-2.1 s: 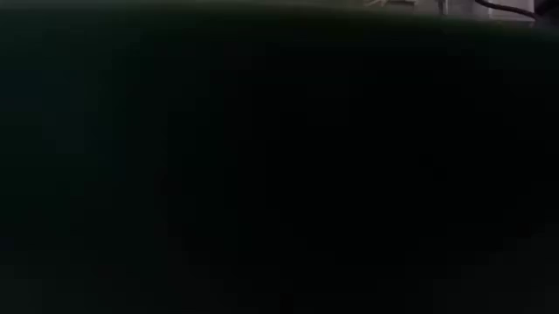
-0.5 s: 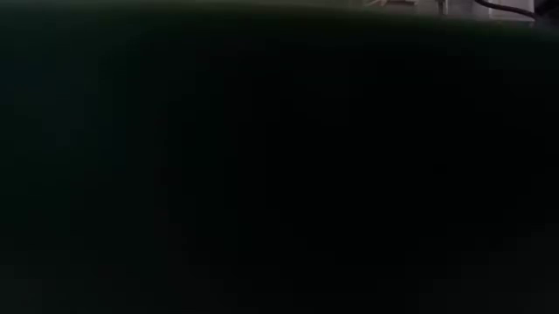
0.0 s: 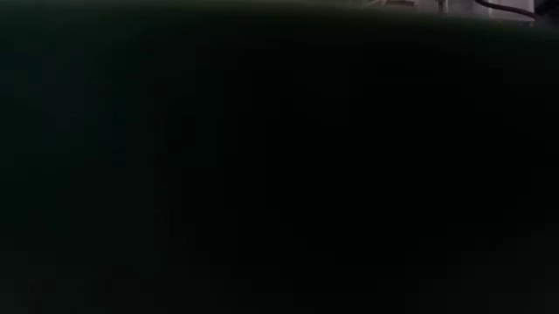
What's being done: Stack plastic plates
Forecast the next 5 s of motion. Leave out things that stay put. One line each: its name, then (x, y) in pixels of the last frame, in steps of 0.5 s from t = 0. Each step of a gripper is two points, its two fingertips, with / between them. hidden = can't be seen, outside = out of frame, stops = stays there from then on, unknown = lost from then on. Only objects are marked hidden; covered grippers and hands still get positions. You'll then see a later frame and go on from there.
teal plastic plate: (262, 161) (262, 161) (262, 161) (262, 161) (262, 161) (260, 154) (254, 134) (248, 115) (243, 141) (240, 199) (240, 199)
robot's left gripper: (150, 42)/(150, 41) (173, 20)/(173, 20) (233, 19)/(233, 19) (284, 32)/(284, 32) (263, 82)/(267, 59) (248, 142)/(253, 126) (244, 185)/(251, 176) (244, 197)/(252, 190) (251, 162)/(259, 151) (240, 138)/(247, 126) (240, 145)/(246, 136)
robot's right gripper: (438, 95)/(437, 95) (431, 98)/(431, 98) (433, 74)/(433, 74) (436, 14)/(435, 14) outside outside outside outside/(430, 0) stops

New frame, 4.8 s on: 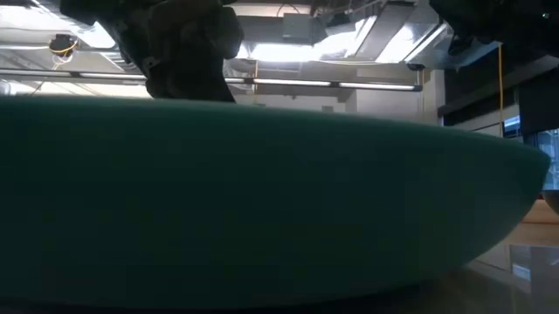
teal plastic plate: (240, 199) (240, 199) (237, 199) (270, 206) (304, 212) (314, 182) (318, 154) (313, 135) (303, 128) (300, 154) (298, 179)
robot's left gripper: (237, 146)/(244, 135) (234, 176)/(240, 172) (231, 200)/(234, 197) (247, 196)/(248, 196) (268, 170)/(269, 169) (278, 122)/(279, 121) (283, 107)/(284, 106) (280, 81)/(282, 80) (263, 102)/(264, 102) (261, 136)/(262, 136) (256, 146)/(260, 146)

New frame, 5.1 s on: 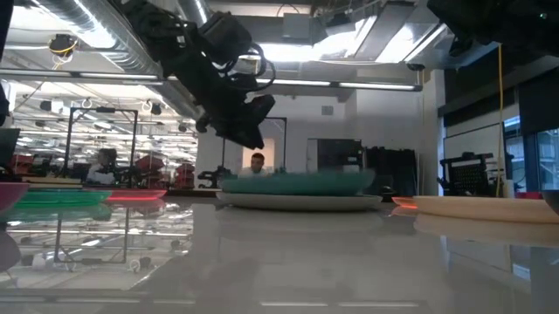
pink plastic plate: (4, 197) (4, 197) (4, 197) (4, 197) (4, 197) (4, 197) (4, 197) (4, 197) (5, 197) (14, 199) (54, 204)
robot's left gripper: (255, 147)/(262, 147) (251, 125)/(258, 120) (217, 109)/(216, 100) (170, 95)/(162, 77) (81, 97)/(74, 82) (37, 132)/(17, 121) (46, 161)/(21, 159) (49, 168)/(24, 164) (39, 193)/(12, 194) (27, 203)/(8, 203) (62, 197)/(60, 197)
robot's right gripper: (428, 3)/(427, 4) (427, 6)/(426, 6) (426, 6)/(426, 6) (419, 13)/(419, 13) stops

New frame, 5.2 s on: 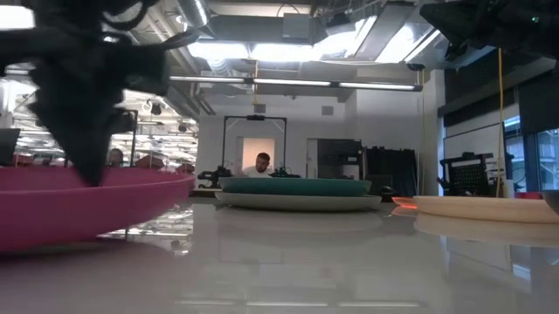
pink plastic plate: (70, 206) (218, 160) (300, 122) (299, 143) (298, 164) (297, 172) (297, 176) (297, 179) stops
robot's left gripper: (101, 183)/(100, 183) (215, 129)/(215, 129) (261, 106)/(262, 106) (259, 149)/(259, 149) (255, 163)/(260, 164) (259, 109)/(264, 109) (243, 75)/(242, 68) (239, 51)/(238, 38) (244, 56)/(243, 43) stops
robot's right gripper: (420, 11)/(420, 12) (420, 11)/(420, 12) (420, 11)/(420, 11) (419, 13)/(419, 14) (414, 20)/(413, 20) (393, 49)/(393, 49) (387, 66)/(387, 66) (463, 112)/(463, 112) outside/(545, 161) outside/(549, 218) (553, 208)/(549, 208)

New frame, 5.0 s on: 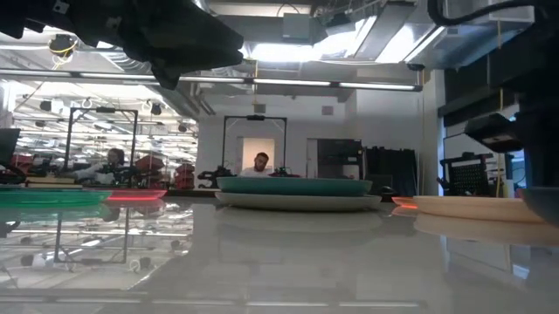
dark gray plastic plate: (547, 204) (489, 179) (422, 174) (355, 169) (301, 168) (301, 177) stops
peach plastic plate: (494, 209) (494, 209) (494, 209) (494, 209) (494, 209) (494, 209) (494, 209) (494, 209) (494, 209) (493, 209) (470, 205)
robot's right gripper: (553, 208)/(549, 208) (418, 137)/(418, 137) (331, 88)/(331, 88) (312, 110)/(312, 110) (316, 161)/(316, 161) (316, 167)/(318, 166) (365, 115)/(362, 116) (467, 139)/(453, 143) (502, 185)/(485, 187) (512, 217)/(494, 216) (496, 218)/(495, 218)

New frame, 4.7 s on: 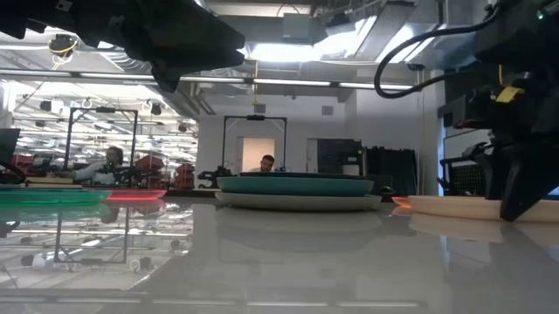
peach plastic plate: (489, 209) (457, 201) (419, 160) (390, 114) (342, 115) (323, 137) (311, 158) (305, 162) (300, 163) hidden hidden
robot's right gripper: (506, 220)/(493, 218) (482, 206)/(481, 206) (441, 154)/(441, 154) (407, 106)/(406, 106) (355, 98)/(355, 98) (332, 132)/(332, 132) (323, 158)/(322, 158) (310, 168)/(310, 168) (305, 163)/(305, 163) (313, 152)/(308, 149) (384, 111)/(373, 113)

